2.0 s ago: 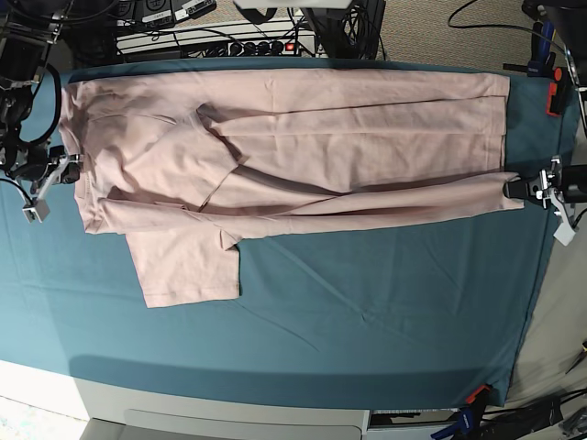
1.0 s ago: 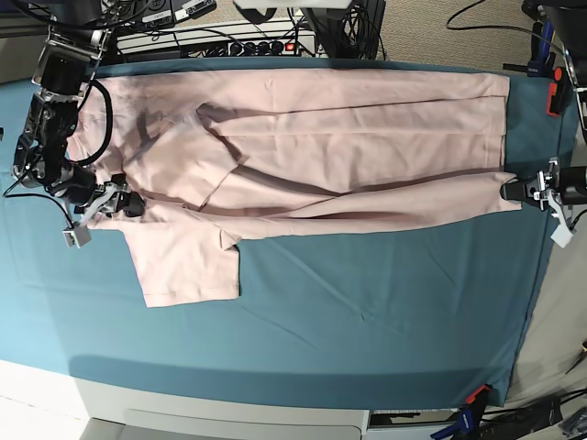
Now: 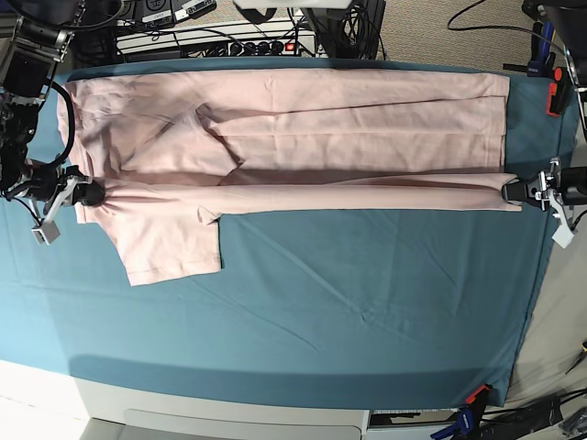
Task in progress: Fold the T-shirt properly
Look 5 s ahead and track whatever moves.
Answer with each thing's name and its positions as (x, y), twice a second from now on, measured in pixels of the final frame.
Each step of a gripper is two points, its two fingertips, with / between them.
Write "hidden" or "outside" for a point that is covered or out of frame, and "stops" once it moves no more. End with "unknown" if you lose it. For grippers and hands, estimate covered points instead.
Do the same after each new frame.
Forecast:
pink T-shirt: (271, 150) (270, 147) (270, 144) (270, 143) (270, 143) (270, 143) (270, 143) (272, 142) (276, 139) stops
robot's left gripper: (507, 202)/(506, 202) (510, 194)/(509, 194) (502, 165)/(501, 165) (502, 165)/(501, 165) (526, 170)/(518, 169) (511, 198)/(502, 190) (511, 197)/(502, 190) (511, 197)/(502, 190) (510, 198)/(502, 190) (511, 197)/(502, 189) (508, 172)/(500, 164)
robot's right gripper: (102, 189)/(102, 189) (109, 167)/(108, 167) (108, 157)/(107, 157) (96, 160)/(95, 160) (91, 176)/(81, 175) (120, 228)/(110, 223) (115, 230)/(102, 225) (138, 229)/(136, 228) (145, 217)/(144, 217) (189, 117)/(187, 119) (164, 138)/(148, 150)

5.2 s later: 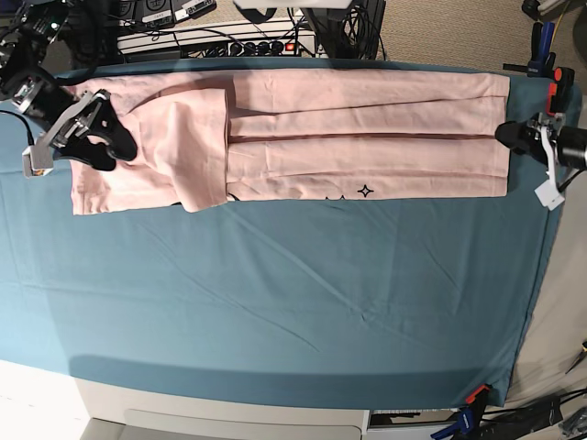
pink T-shirt: (279, 137) (279, 137) (279, 137) (279, 137) (274, 137) (258, 137) (236, 137) (216, 137) (207, 137) (199, 137) (199, 137)
robot's left gripper: (507, 149)/(498, 143) (518, 142)/(506, 137) (502, 145)/(490, 142) (487, 144)/(481, 143) (471, 156)/(469, 155) (428, 149)/(426, 147) (337, 140)/(335, 138) (254, 132)/(252, 130) (194, 140)/(193, 137) (192, 150)/(187, 142) (194, 144)/(193, 143)
robot's right gripper: (137, 145)/(119, 156) (123, 136)/(101, 144) (147, 136)/(125, 146) (165, 136)/(143, 148) (135, 144)/(111, 152) (114, 143)/(88, 147) (118, 137)/(94, 139) stops

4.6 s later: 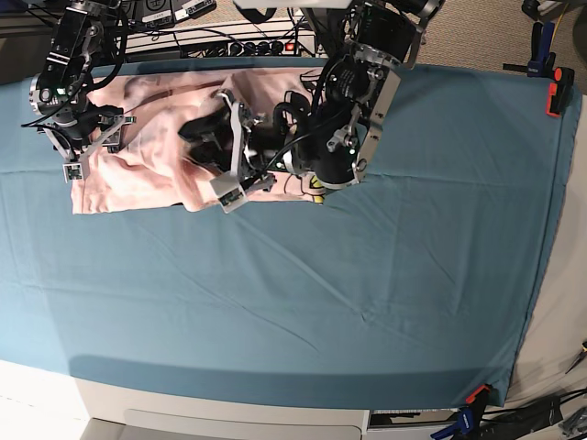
robot's left gripper: (194, 157)/(182, 135) (198, 149)/(197, 148) (247, 141)/(246, 140) (168, 101)/(168, 100) (237, 162)/(236, 161) (198, 152)/(197, 151) (215, 162)/(215, 161) (225, 164)/(224, 163) (206, 166)/(205, 165) (195, 177)/(194, 177) (147, 158)/(147, 157)

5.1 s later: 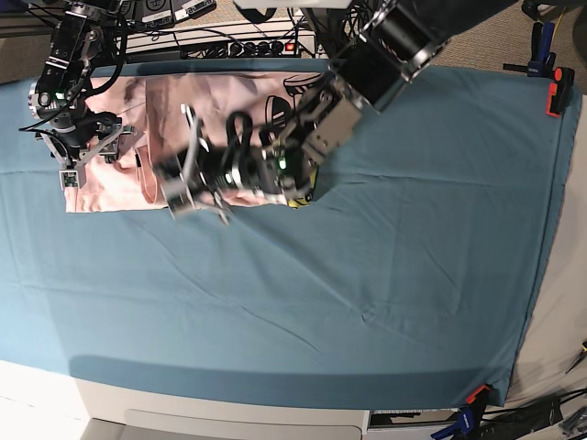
pink T-shirt: (192, 140) (192, 140) (193, 140) (193, 140) (193, 140) (194, 141) (219, 143) (248, 144) (254, 143) stops
robot's left gripper: (162, 182)/(162, 181) (248, 208)/(247, 207) (274, 201)/(258, 174) (272, 219)/(255, 190) (272, 219)/(255, 190) (298, 242)/(278, 216) (383, 257)/(360, 237) (382, 249)/(359, 230) (382, 238)/(359, 218) (381, 240)/(358, 221) (380, 227)/(357, 208)
robot's right gripper: (116, 150)/(92, 151) (66, 168)/(45, 164) (19, 162)/(3, 147) (56, 163)/(50, 150) (86, 161)/(77, 149) (86, 167)/(86, 166) (161, 183)/(160, 183) (280, 156)/(278, 157) (295, 147)/(283, 155) (316, 151)/(310, 162) (166, 163)/(165, 163)

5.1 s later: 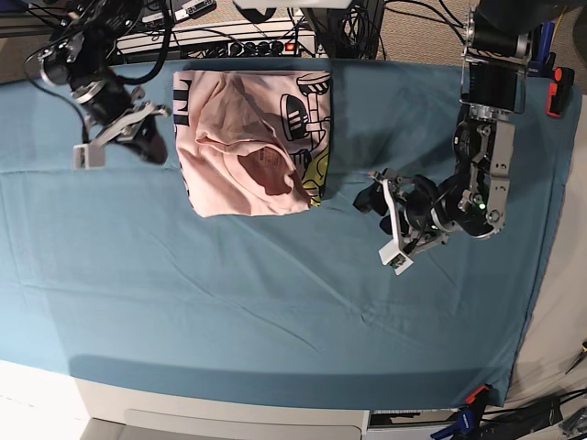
robot's left gripper: (378, 227)/(356, 208) (375, 227)/(353, 208) (375, 228)/(353, 208) (375, 221)/(352, 202) (374, 222)/(352, 203) (376, 212)/(354, 193) (374, 187)/(354, 169) (368, 145)/(350, 123) (357, 117)/(335, 96) (328, 102)/(306, 84) (314, 102)/(292, 84)
robot's right gripper: (170, 151)/(169, 151) (248, 131)/(247, 131) (323, 96)/(323, 96) (164, 183)/(141, 187) (183, 212)/(172, 208) (218, 208)/(209, 205) (213, 205)/(209, 204) stops

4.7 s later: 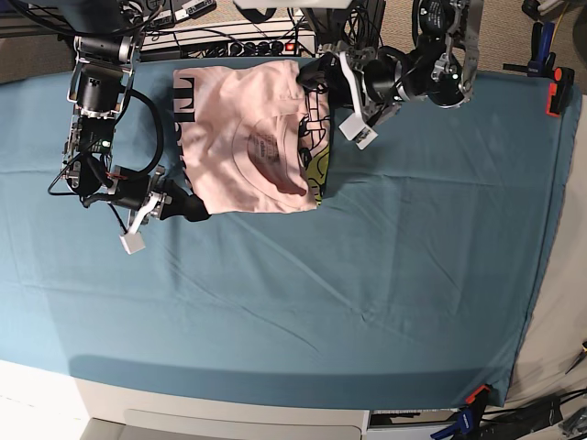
pink T-shirt: (254, 137) (249, 136) (246, 135) (245, 135) (261, 146) (280, 163) (286, 170) (290, 177) (291, 180) (295, 179) (302, 179)
robot's left gripper: (322, 102)/(300, 84) (304, 102)/(282, 85) (269, 87)/(249, 65) (269, 84)/(267, 81) (312, 115)/(309, 112) (349, 159)/(346, 156) (354, 177)/(352, 175) (361, 203)/(359, 200) (362, 207)/(359, 205) (362, 207)/(359, 205) (367, 212)/(364, 210)
robot's right gripper: (211, 204)/(211, 204) (211, 204)/(211, 204) (211, 204)/(211, 204) (212, 205)/(211, 205) (213, 204)/(213, 204) (213, 193)/(213, 193) (219, 158)/(219, 158) (200, 156)/(200, 156) (193, 202)/(193, 202) (224, 200)/(224, 200) (247, 173)/(247, 173)

